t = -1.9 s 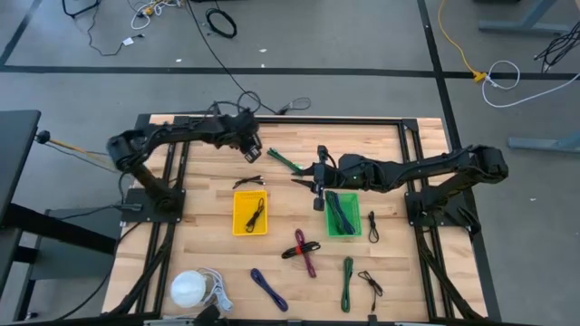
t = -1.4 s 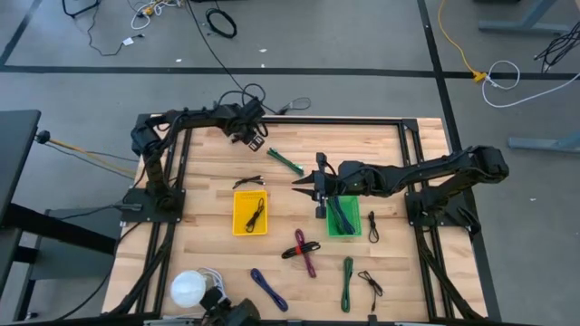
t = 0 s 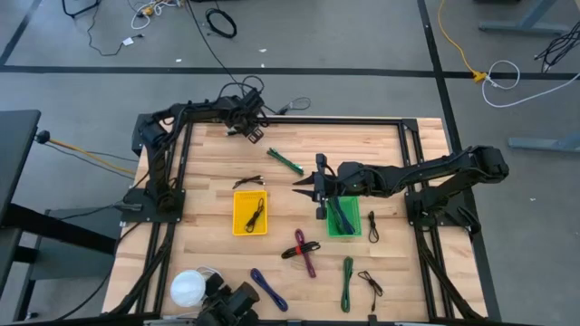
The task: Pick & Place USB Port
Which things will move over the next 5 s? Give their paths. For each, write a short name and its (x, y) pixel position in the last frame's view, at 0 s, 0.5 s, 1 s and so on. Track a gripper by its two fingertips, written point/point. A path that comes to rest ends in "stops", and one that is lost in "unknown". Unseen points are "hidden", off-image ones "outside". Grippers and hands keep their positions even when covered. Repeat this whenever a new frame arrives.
black coiled USB cable: (239, 131) (241, 132) (243, 133) hidden hidden hidden (239, 193) (244, 199) (249, 205) (251, 208) (251, 211)
robot's left gripper: (244, 126)/(248, 130) (245, 132)/(246, 133) (248, 131)/(248, 131) (257, 118)/(258, 118) (253, 137)/(253, 137) (240, 166)/(240, 166) (238, 190)/(238, 191) (245, 201)/(245, 201) (252, 207)/(252, 207) (251, 207)/(253, 208) (250, 200)/(251, 202)

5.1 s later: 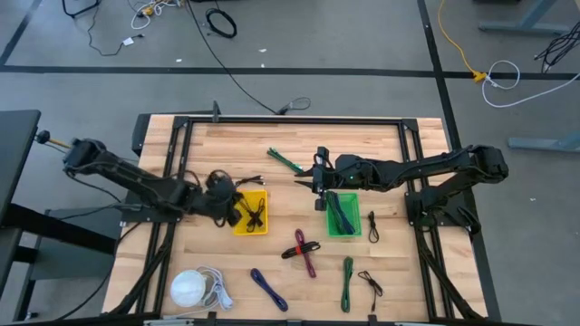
robot's left gripper: (242, 193)/(244, 195) (233, 180)/(234, 182) (232, 172)/(234, 178) (233, 166)/(235, 174) (239, 172)/(241, 180) (239, 178)/(239, 178) (242, 172)/(242, 172) (243, 172)/(244, 179) (246, 172)/(247, 183) (246, 176)/(246, 183) (245, 172)/(245, 174)

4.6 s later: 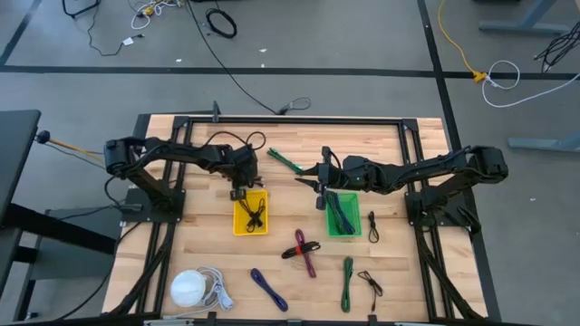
black coiled USB cable: (248, 182) (248, 171) (247, 168) (247, 182) (248, 198) (247, 204) (248, 209) stops
robot's left gripper: (247, 178)/(247, 180) (244, 170)/(244, 171) (242, 166)/(242, 167) (245, 190)/(246, 191) (248, 207)/(249, 208) (246, 210)/(247, 210) (245, 208)/(248, 211) (245, 197)/(249, 200) (250, 172)/(254, 177) stops
robot's right gripper: (295, 179)/(296, 174) (295, 179)/(296, 174) (296, 178)/(297, 173) (296, 176)/(297, 172) (296, 176)/(297, 172) (296, 176)/(297, 172) (296, 176)/(297, 172) (295, 172)/(296, 168) (287, 143)/(288, 139) (273, 159)/(275, 155) (282, 167)/(286, 159)

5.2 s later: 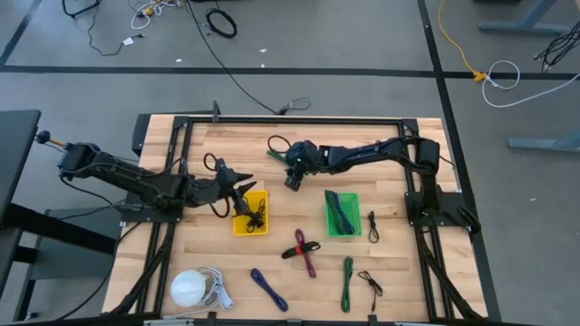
green cable bundle: (285, 162) (285, 162) (285, 162) (285, 161) (288, 153) (298, 151) (320, 159) (337, 172) (343, 186) (344, 194) (343, 200)
robot's left gripper: (254, 176)/(257, 182) (254, 176)/(257, 182) (254, 176)/(257, 183) (254, 176)/(257, 183) (254, 176)/(257, 183) (254, 179)/(257, 185) (255, 181)/(258, 188) (257, 188)/(259, 194) stops
robot's right gripper: (285, 170)/(290, 162) (290, 168)/(295, 159) (289, 169)/(293, 163) (291, 166)/(291, 165) (287, 158)/(287, 158) (307, 156)/(307, 155) (330, 167)/(330, 166) (344, 183)/(344, 183) (353, 194)/(353, 194) (351, 205)/(352, 205) (349, 209)/(350, 209)

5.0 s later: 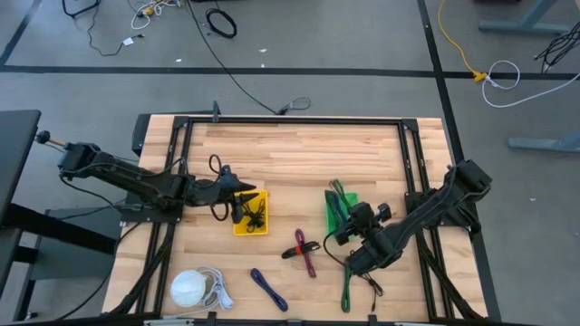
robot's right gripper: (349, 209)/(350, 209) (351, 212)/(351, 211) (345, 214)/(347, 213) (343, 214)/(346, 212) (369, 209)/(373, 207) (382, 212)/(386, 211) (388, 216)/(391, 214) (378, 223)/(381, 222) (373, 227)/(382, 224) (369, 230)/(379, 226) (375, 228)/(375, 227)

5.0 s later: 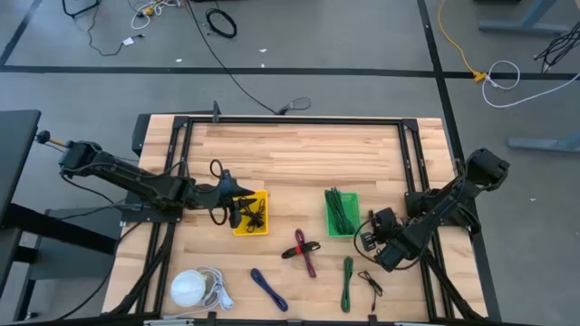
black coiled USB cable: (373, 226) (367, 213) (360, 199) (347, 193) (325, 196) (302, 200) (288, 203) (285, 207) (285, 216) stops
robot's left gripper: (255, 193)/(257, 200) (255, 193)/(257, 199) (255, 193)/(257, 199) (261, 197)/(261, 204) (262, 197)/(261, 205) (268, 196)/(267, 204) (285, 205)/(284, 214) (293, 209)/(292, 218) (292, 208)/(290, 217) (292, 212)/(291, 213) (292, 213)/(292, 214)
robot's right gripper: (375, 228)/(375, 227) (376, 219)/(376, 219) (361, 208)/(361, 208) (347, 194)/(347, 194) (317, 202)/(317, 202) (296, 204)/(296, 204) (287, 208)/(287, 208) (286, 211)/(286, 211) (287, 218)/(287, 217) (285, 217)/(285, 217) (284, 214)/(285, 210)

